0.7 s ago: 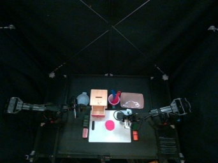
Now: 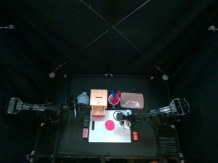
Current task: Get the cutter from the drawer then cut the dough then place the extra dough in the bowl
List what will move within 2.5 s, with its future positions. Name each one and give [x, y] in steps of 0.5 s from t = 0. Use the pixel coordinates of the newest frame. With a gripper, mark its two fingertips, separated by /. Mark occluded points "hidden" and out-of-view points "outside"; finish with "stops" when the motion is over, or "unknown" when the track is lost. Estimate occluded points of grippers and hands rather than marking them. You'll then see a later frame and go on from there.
robot's left gripper: [89, 106]/[89, 107] [89, 95]/[90, 96] [97, 87]/[97, 88] [101, 86]/[101, 87] [101, 88]/[101, 89] [101, 88]/[101, 89]
robot's right gripper: [120, 125]/[121, 119] [113, 124]/[112, 118] [103, 124]/[103, 124] [99, 126]/[99, 125] [97, 121]/[97, 121] [97, 119]/[97, 119]

